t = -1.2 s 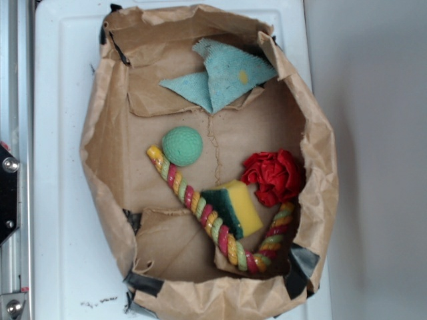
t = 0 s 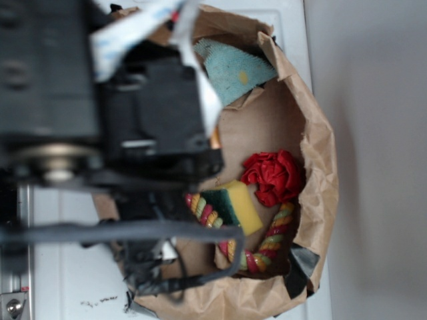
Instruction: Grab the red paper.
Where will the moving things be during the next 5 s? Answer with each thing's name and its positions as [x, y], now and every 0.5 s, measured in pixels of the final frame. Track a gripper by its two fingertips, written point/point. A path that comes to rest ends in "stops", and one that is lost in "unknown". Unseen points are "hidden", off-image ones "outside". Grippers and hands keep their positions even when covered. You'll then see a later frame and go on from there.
black robot gripper: [150, 117]/[150, 210] [211, 122]/[208, 216] [250, 132]/[247, 221] [264, 137]/[261, 221] [259, 139]/[257, 221] [254, 142]/[251, 222] [257, 142]/[255, 219] [275, 139]/[276, 210] [294, 137]/[297, 200] [284, 139]/[286, 202] [275, 141]/[275, 205]

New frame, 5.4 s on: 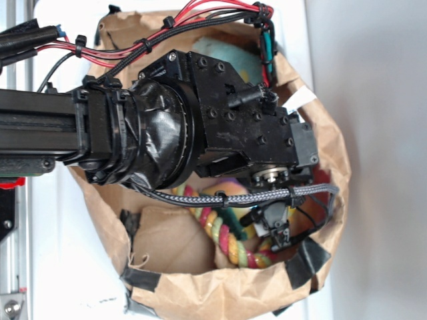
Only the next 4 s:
black robot gripper: [267, 143]/[266, 207] [282, 145]/[280, 204] [295, 148]/[293, 200] [298, 153]/[297, 198] [301, 157]/[301, 194] [302, 159]/[302, 192] [302, 159]/[302, 192] [287, 159]/[286, 195] [266, 158]/[265, 198]

